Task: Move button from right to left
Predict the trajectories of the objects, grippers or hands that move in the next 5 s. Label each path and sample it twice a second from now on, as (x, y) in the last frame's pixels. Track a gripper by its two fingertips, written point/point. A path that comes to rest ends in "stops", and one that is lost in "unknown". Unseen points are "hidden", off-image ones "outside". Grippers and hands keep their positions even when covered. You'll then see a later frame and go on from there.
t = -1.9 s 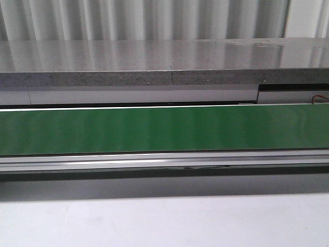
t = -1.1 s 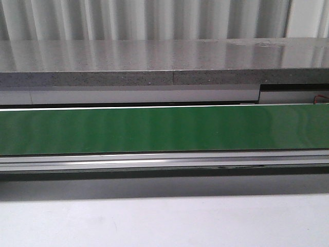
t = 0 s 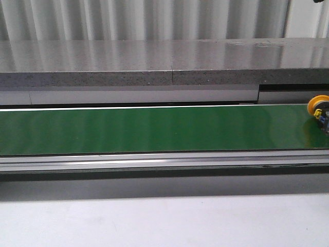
yellow push button with blue base: (328, 116) (311, 117) (294, 117) (276, 118) (256, 118) (238, 119) (219, 119) (201, 120) (183, 121) (165, 121) (146, 121)
robot's left gripper: outside outside outside outside outside outside outside outside outside (26, 80)/(74, 72) (116, 99)/(159, 102)

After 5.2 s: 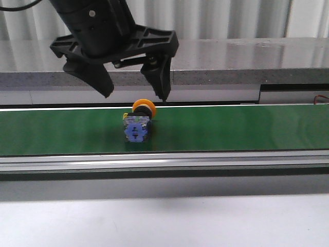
robot's left gripper: (125, 109)/(166, 113) outside outside outside outside outside outside outside outside outside outside

